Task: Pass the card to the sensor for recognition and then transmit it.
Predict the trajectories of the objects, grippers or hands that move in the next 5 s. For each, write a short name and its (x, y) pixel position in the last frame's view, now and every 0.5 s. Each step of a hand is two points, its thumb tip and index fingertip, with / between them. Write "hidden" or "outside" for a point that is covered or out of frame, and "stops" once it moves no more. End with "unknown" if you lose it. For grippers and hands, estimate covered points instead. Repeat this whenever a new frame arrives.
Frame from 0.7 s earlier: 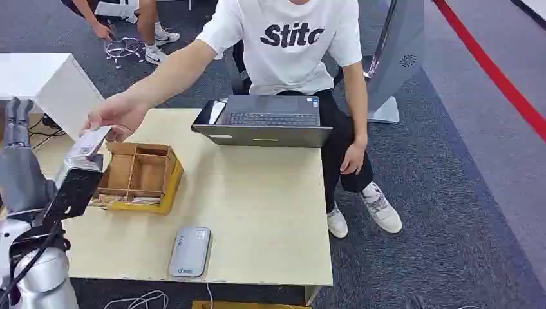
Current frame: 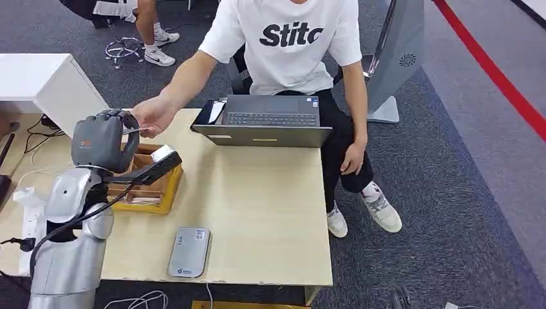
white ID card: (132, 131) (158, 159) (185, 208) (195, 238) (174, 213) (139, 164) (135, 146) (155, 110) (156, 125) stops
left robot hand: (134, 133)/(131, 122) (166, 159)/(161, 149) (193, 208)/(191, 198) (200, 241)/(200, 229) (177, 216)/(176, 205) (141, 168)/(138, 158) (133, 165)/(127, 147) (141, 200)/(132, 147) (140, 245)/(156, 198) (139, 234)/(149, 186) (137, 222)/(142, 175)
human hand on the left: (135, 126)/(140, 132) (151, 115)/(148, 115) (160, 111)/(154, 109) (160, 111)/(155, 109) (150, 123)/(149, 125) (134, 144)/(140, 152) (136, 142)/(133, 148) (151, 106)/(139, 109) (151, 118)/(143, 117) stops
human hand on the right: (342, 169)/(345, 173) (341, 170)/(343, 174) (340, 168)/(344, 173) (339, 167)/(345, 172) (339, 167)/(345, 172) (340, 167)/(346, 172) (340, 167)/(345, 172) (343, 158)/(347, 164) (354, 118)/(353, 124) (348, 82)/(348, 80) (341, 45)/(343, 37)

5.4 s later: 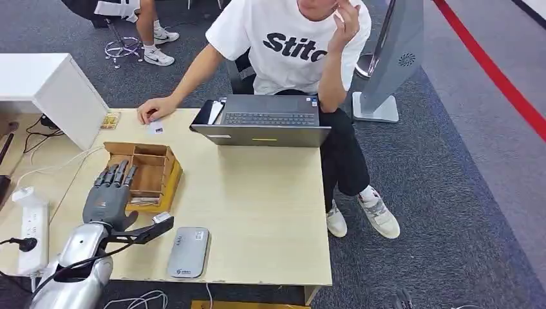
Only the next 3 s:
tan patterned card: hidden hidden hidden (133, 120) (135, 112) (152, 130) hidden
left robot hand: (136, 213)/(136, 166) (133, 182)/(133, 149) (130, 152)/(130, 132) (127, 128)/(125, 116) (118, 134)/(100, 109) (97, 152)/(32, 114) outside
human hand on the left: (150, 119)/(141, 122) (142, 118)/(135, 124) (134, 116)/(129, 126) (129, 113)/(123, 124) (138, 109)/(126, 116) (147, 130)/(137, 130) (125, 155)/(108, 153)
human hand on the right: (335, 16)/(340, 2) (352, 74)/(352, 67) (369, 133)/(365, 132) (382, 180)/(374, 186) (380, 185)/(371, 190) stops

